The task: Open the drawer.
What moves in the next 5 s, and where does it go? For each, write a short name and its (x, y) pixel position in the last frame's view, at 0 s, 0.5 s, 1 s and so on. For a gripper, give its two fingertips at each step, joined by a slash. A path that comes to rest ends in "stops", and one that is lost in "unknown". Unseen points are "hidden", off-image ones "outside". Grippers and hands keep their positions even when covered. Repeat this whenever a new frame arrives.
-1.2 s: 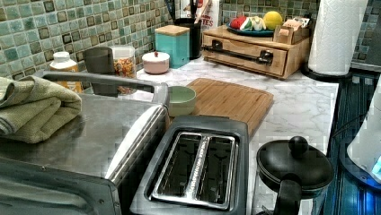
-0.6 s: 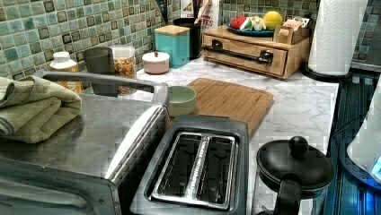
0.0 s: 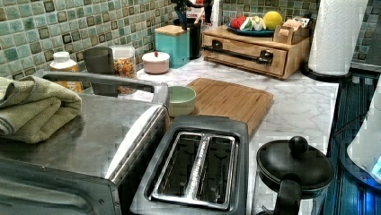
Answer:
wooden drawer with black handle: (254, 49) (254, 49) (254, 49) (254, 49) (254, 49) (254, 49) (254, 49) (254, 49) (252, 50) (246, 53) (241, 56)
black robot gripper: (185, 30)/(208, 24) (205, 35)/(223, 28) (221, 43)/(236, 33) (219, 43)/(234, 34) (218, 46)/(231, 37) (218, 51)/(231, 42) (221, 59)/(234, 50) (227, 70)/(241, 60) (223, 75)/(238, 65) (214, 78)/(232, 68) (205, 80)/(225, 71)

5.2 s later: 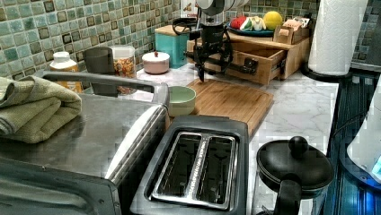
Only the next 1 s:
wooden drawer with black handle: (239, 57) (234, 60) (228, 63)
black robot gripper: (202, 81)/(223, 72) (196, 84)/(217, 75) (190, 86)/(211, 77)

